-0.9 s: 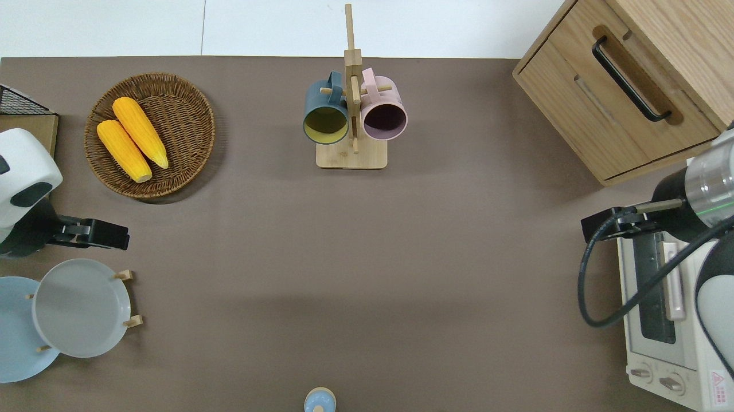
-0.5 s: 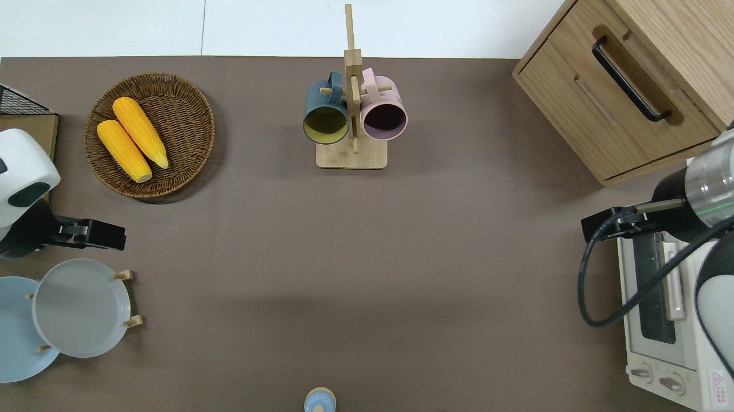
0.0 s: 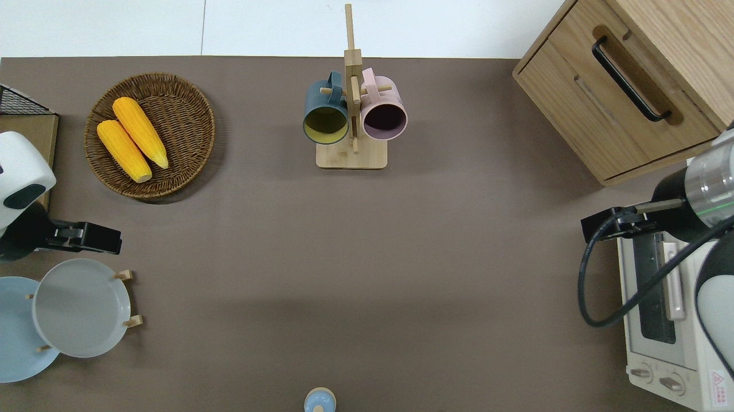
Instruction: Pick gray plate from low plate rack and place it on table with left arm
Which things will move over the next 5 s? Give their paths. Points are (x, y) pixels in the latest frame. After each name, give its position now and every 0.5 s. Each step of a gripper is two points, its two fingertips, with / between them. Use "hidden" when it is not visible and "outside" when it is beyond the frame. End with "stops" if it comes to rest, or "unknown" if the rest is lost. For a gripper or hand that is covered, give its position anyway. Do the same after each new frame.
gray plate: (81, 308) (81, 308) (81, 308) (81, 308) (81, 308) (81, 308) (81, 308) (80, 307) (60, 309) (73, 306) (130, 296)
robot's left gripper: (116, 248)/(53, 245) (85, 261)/(20, 261) (66, 277)/(1, 282) (67, 289)/(4, 296) (67, 297)/(7, 306) (67, 304)/(10, 314) (68, 307)/(30, 315) (51, 309)/(42, 310) (32, 311)/(23, 313) (9, 311)/outside (96, 291)/(88, 292)

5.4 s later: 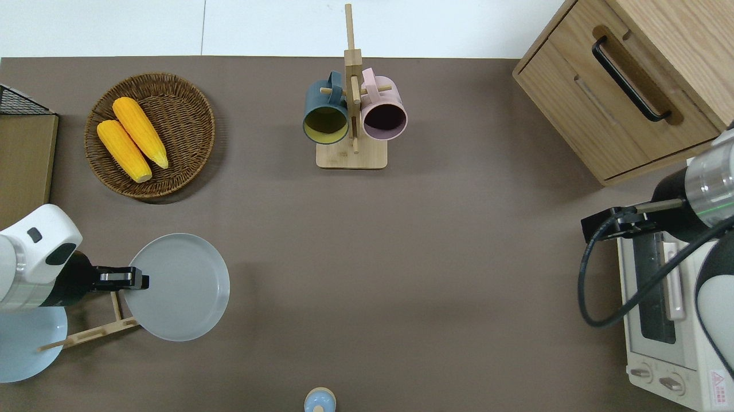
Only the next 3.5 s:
gray plate: (175, 287) (198, 296) (208, 303) (211, 304) stops
robot's left gripper: (146, 283)/(139, 283) (170, 287)/(165, 287) (183, 295)/(178, 295) (190, 296)/(179, 295) (191, 294)/(160, 293) (176, 281)/(141, 280) (132, 258)/(84, 258) (112, 235)/(53, 232)

